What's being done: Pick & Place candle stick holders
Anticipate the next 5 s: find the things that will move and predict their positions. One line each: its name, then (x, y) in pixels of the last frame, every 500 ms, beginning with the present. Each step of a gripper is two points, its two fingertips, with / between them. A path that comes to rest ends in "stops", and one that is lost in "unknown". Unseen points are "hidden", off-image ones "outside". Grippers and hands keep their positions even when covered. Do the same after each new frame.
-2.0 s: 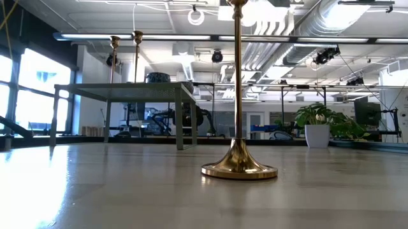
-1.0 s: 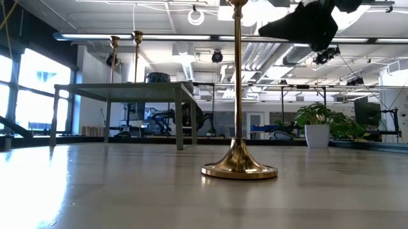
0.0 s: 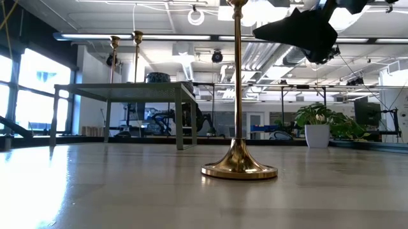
brass candlestick holder: (239, 89) (239, 89) (239, 89) (239, 89) (239, 89) (238, 88) (229, 71) (227, 49) (225, 27) (218, 21) (211, 15)
robot's right gripper: outside/(257, 30) outside/(243, 37) outside/(224, 24) outside/(221, 33) outside/(221, 29) outside/(222, 16) outside outside outside outside outside

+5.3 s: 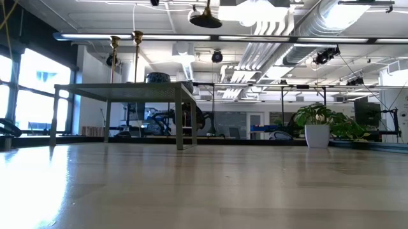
brass candlestick holder: (207, 11) (199, 12) (198, 11) (198, 11) (198, 11) (197, 12) (196, 13) (184, 9) (144, 5) (101, 7) (92, 18)
robot's left gripper: outside outside outside outside outside outside outside outside outside outside (107, 1)/(107, 1)

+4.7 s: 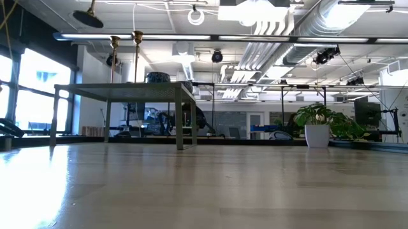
brass candlestick holder: (90, 11) (94, 22) (94, 33) (94, 34) (92, 37) (90, 40) (87, 43) (85, 46) (89, 52) (97, 54) (102, 56)
robot's left gripper: outside (103, 9)/(103, 9) (103, 25)/(104, 25) (103, 28)/(103, 28) (95, 34)/(95, 34) (97, 32)/(98, 32) (96, 39)/(96, 39) (92, 41)/(92, 41) (97, 45)/(98, 44) (112, 54)/(113, 54) (111, 56)/(112, 56)

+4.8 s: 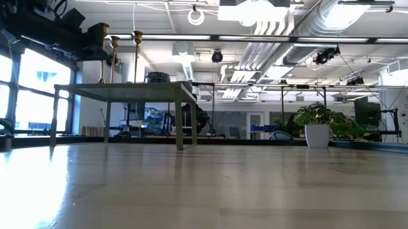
robot's left gripper: (109, 56)/(111, 55) (111, 56)/(112, 56) (106, 58)/(113, 55) (98, 56)/(105, 54) (73, 51)/(77, 47) (60, 35)/(54, 21) (67, 31)/(62, 16) (70, 41)/(69, 31) (70, 42)/(69, 33) (69, 44)/(65, 24) (61, 9)/outside

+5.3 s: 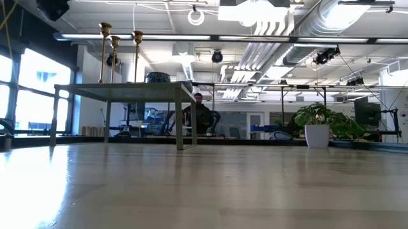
robot's left gripper: outside outside outside outside (50, 5)/outside outside outside outside outside outside outside

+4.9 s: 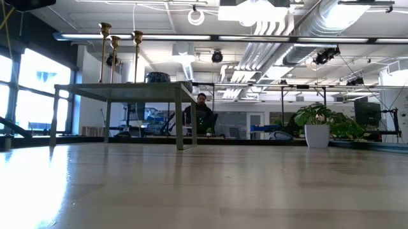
robot's left gripper: outside outside outside outside outside outside (0, 3)/outside outside outside outside outside

